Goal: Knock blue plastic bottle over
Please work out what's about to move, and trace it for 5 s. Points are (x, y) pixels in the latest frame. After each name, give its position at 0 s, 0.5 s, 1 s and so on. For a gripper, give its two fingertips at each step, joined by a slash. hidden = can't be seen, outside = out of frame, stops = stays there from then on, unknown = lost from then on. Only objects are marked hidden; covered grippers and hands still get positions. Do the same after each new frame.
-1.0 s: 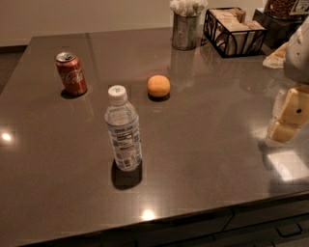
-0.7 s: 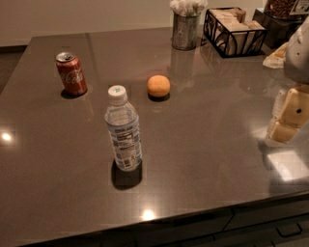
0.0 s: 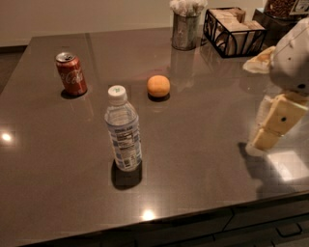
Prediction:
clear plastic water bottle with blue label: (124, 131) (124, 131) (124, 131) (124, 131) (124, 131) (123, 135) (139, 131) (164, 124) (183, 123) (187, 125) (186, 125)
robot gripper: (253, 152)/(245, 68) (209, 156)/(205, 73) (166, 159)/(166, 78) (132, 161)/(135, 84) (115, 160)/(121, 94) (109, 147)/(118, 105) (123, 138)/(133, 106) (147, 130)/(156, 102) (168, 132)/(173, 104) (173, 136)/(176, 107) (171, 138)/(174, 110)

